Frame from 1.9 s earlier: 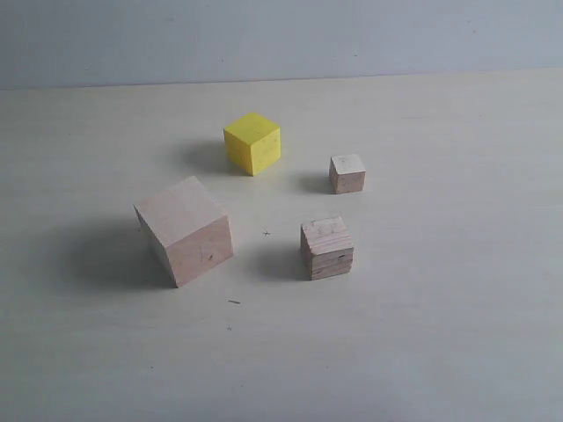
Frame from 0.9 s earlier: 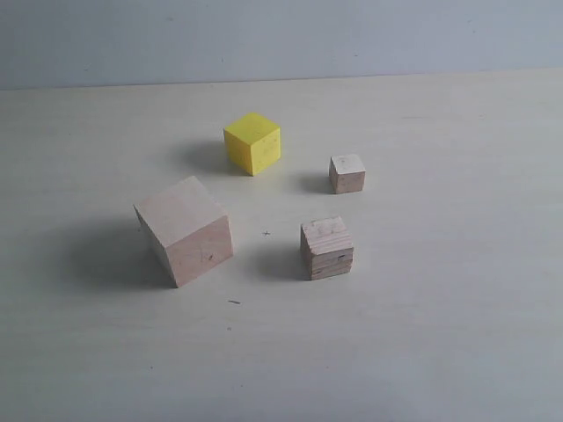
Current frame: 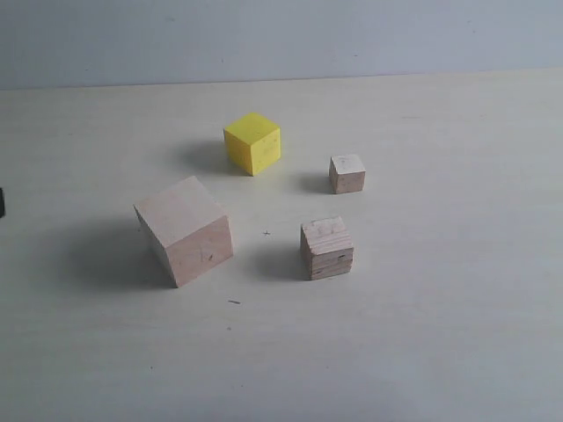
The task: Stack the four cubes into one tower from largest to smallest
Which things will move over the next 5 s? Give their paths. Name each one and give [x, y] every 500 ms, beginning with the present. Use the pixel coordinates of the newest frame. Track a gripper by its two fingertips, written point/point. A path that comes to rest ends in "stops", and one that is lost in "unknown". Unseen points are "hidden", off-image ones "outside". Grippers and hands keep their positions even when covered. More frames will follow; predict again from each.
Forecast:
large wooden cube: [185, 230] [185, 230] [185, 230] [185, 230] [187, 229] [202, 224] [222, 219] [230, 217] [235, 215] [240, 213] [240, 213]
robot's left gripper: outside [26, 208]/[26, 208] [75, 271]/[75, 271] [95, 278]/[95, 278] [127, 237]/[128, 236] [168, 226]/[169, 226] [189, 219]/[189, 218] [205, 209]/[206, 209] [207, 203]/[207, 202] stops

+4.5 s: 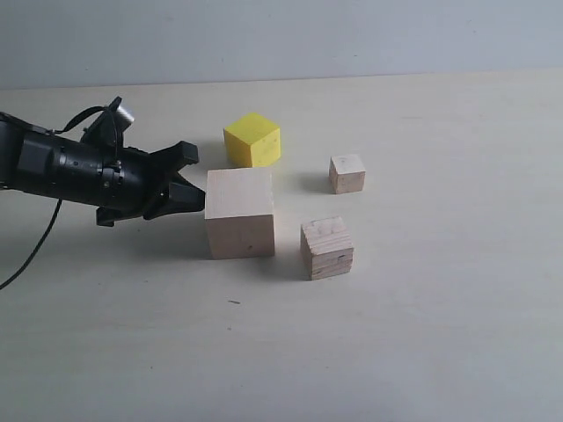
robot's left gripper: [207, 203]/[207, 202] [207, 203]/[208, 202] [207, 199]/[207, 198] [202, 193]/[202, 193] [139, 95]/[139, 95] outside outside outside outside outside outside
robot's right gripper: outside outside outside outside outside outside outside [385, 99]/[385, 99] [361, 43]/[366, 43] [265, 39]/[323, 31] [233, 99]/[287, 75]

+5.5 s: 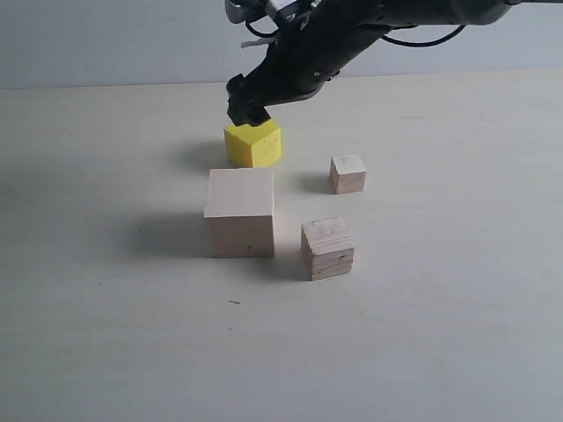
yellow cube: [252, 143] [252, 143] [252, 143] [251, 143] [250, 142] [266, 124] [295, 95] [301, 62] [264, 87] [239, 131] [242, 139]
robot's right gripper: [235, 118]/[289, 88] [237, 142]/[288, 113] [233, 137]/[284, 110] [226, 148]/[275, 122] [230, 158]/[275, 133] [237, 153]/[270, 134] [281, 126]/[314, 103] [301, 67]/[315, 42] [293, 108]/[293, 74] [253, 145]/[248, 106] [250, 135]/[251, 96]

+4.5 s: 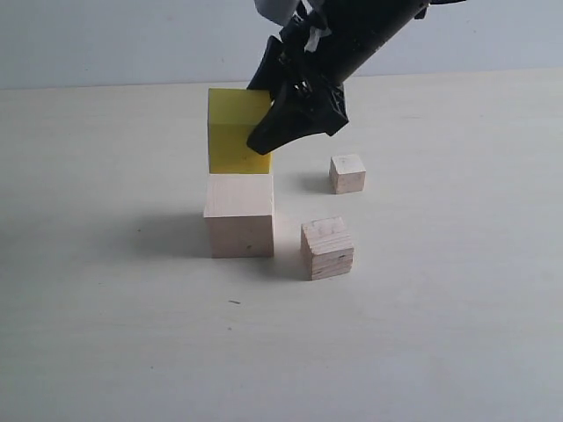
yellow cube: [239, 131] [242, 139] [236, 145] [233, 151] [233, 152] [231, 149] [230, 145] [235, 153] [235, 163] [235, 170] [235, 169]
robot's right gripper: [253, 145]/[248, 106] [250, 135]/[251, 96] [239, 161]/[237, 121] [247, 166]/[250, 128] [242, 167]/[245, 129] [242, 165]/[243, 126] [240, 161]/[244, 121] [243, 166]/[247, 128] [244, 179]/[243, 141] [244, 184]/[244, 145] [244, 183]/[243, 145]

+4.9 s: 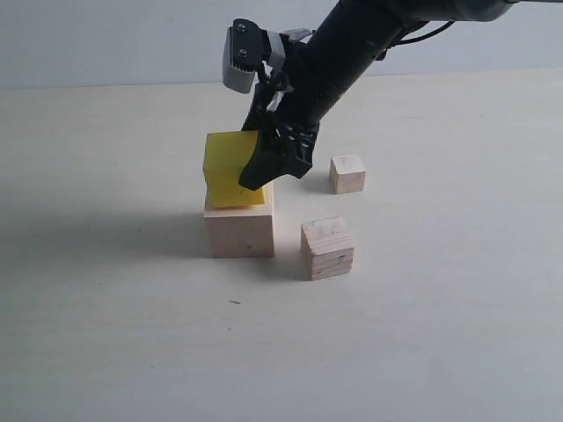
robot's right gripper: [244, 183]/[243, 145] [243, 180]/[244, 143] [243, 181]/[244, 143] [243, 185]/[245, 148] [243, 188]/[246, 143] [242, 186]/[247, 141] [237, 150]/[246, 103] [295, 84]/[309, 64] [345, 124]/[356, 118] [345, 184]/[358, 183] [319, 215]/[374, 214]

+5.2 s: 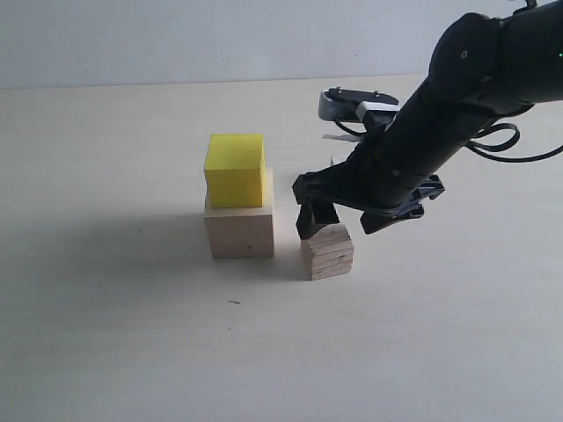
medium wooden cube: [327, 248] [327, 248] [327, 248] [327, 248] [333, 251] [355, 246] [361, 247] [363, 248] [365, 250] [366, 197] [366, 130]
robot's right gripper: [301, 231]/[361, 228] [295, 222]/[353, 217] [296, 230]/[354, 224] [299, 244]/[354, 238] [309, 252]/[351, 246] [333, 248]/[376, 239] [342, 263]/[389, 248] [337, 247]/[385, 231] [341, 261]/[389, 244] [369, 260]/[407, 240] [394, 143]/[436, 126]

